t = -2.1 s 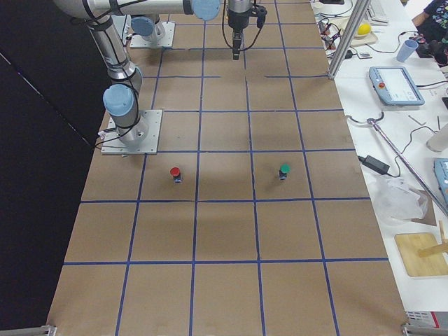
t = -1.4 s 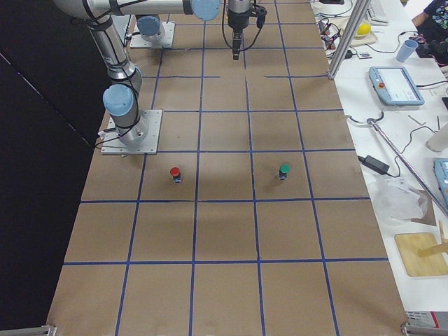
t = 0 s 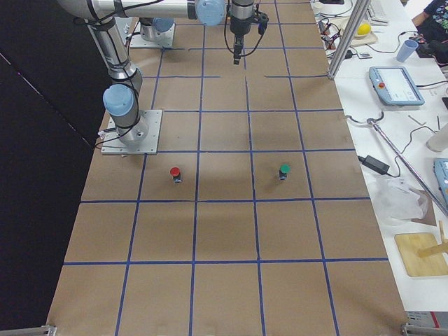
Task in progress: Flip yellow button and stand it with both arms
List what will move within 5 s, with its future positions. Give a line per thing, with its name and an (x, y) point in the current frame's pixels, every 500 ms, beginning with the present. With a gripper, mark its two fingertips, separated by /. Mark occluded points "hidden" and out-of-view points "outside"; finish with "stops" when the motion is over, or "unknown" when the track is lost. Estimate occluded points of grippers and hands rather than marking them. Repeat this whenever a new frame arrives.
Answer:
robot's left gripper: (230, 2)/(236, 8) (228, 6)/(234, 11) (226, 9)/(231, 12) (228, 9)/(230, 11) (231, 12)/(234, 12) (237, 22)/(242, 22) (237, 28)/(243, 27) (239, 23)/(246, 22) (240, 18)/(247, 17) (238, 15)/(245, 14) (236, 13)/(244, 12)
robot's right gripper: (238, 51)/(237, 65) (239, 54)/(238, 68) (242, 56)/(240, 69) (242, 56)/(240, 70) (245, 49)/(236, 62) (250, 40)/(236, 53) (253, 31)/(236, 42) (256, 25)/(236, 34) (252, 26)/(232, 33) (252, 25)/(232, 30) (251, 21)/(232, 27)

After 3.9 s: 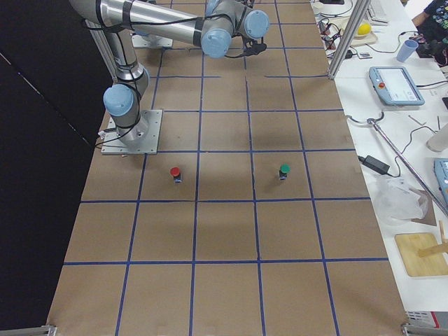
robot's left gripper: (241, 18)/(248, 17) (238, 15)/(245, 15) (237, 13)/(244, 12) (236, 13)/(243, 12) (236, 13)/(243, 12) (236, 14)/(243, 13) (236, 14)/(244, 13) (230, 12)/(249, 10) (237, 11)/(256, 7) (242, 18)/(260, 11) (244, 27)/(261, 18)
robot's right gripper: (252, 26)/(233, 33) (252, 25)/(232, 30) (251, 22)/(231, 28) (253, 19)/(233, 25) (251, 22)/(233, 27) (248, 22)/(236, 26) (246, 23)/(237, 25) (247, 24)/(238, 26) (252, 39)/(243, 43) (242, 55)/(239, 63) (237, 74)/(241, 83)

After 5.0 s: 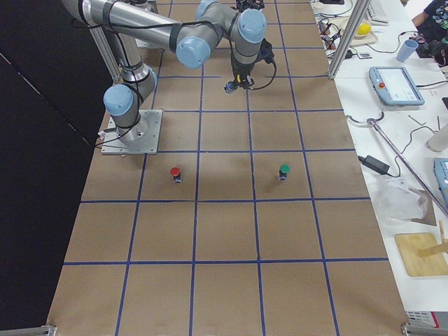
yellow push button: (232, 85) (232, 108) (232, 131) (232, 150) hidden hidden hidden hidden hidden hidden (225, 168)
robot's left gripper: (243, 28)/(261, 19) (234, 30)/(250, 26) (225, 18)/(239, 19) (225, 6)/(234, 11) outside/(234, 4) outside outside stops
robot's right gripper: (237, 76)/(241, 85) (236, 106)/(244, 111) (232, 122)/(241, 125) (229, 143)/(239, 145) (226, 154)/(235, 155) (224, 157)/(233, 159) (223, 160)/(233, 162) (219, 160)/(235, 163) (217, 156)/(238, 161) (225, 133)/(242, 147) (242, 104)/(249, 123)

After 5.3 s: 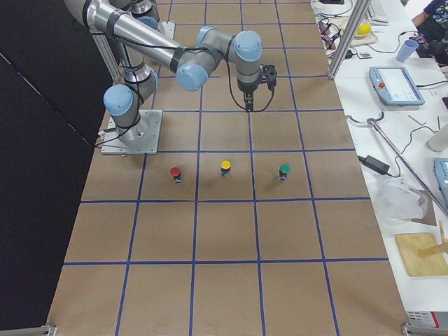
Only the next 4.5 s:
robot's right gripper: (247, 92)/(249, 111) (249, 73)/(245, 89) (242, 53)/(239, 66) (231, 37)/(228, 50) (223, 41)/(219, 54) (226, 49)/(221, 62) (230, 49)/(227, 62) (235, 44)/(233, 58) stops

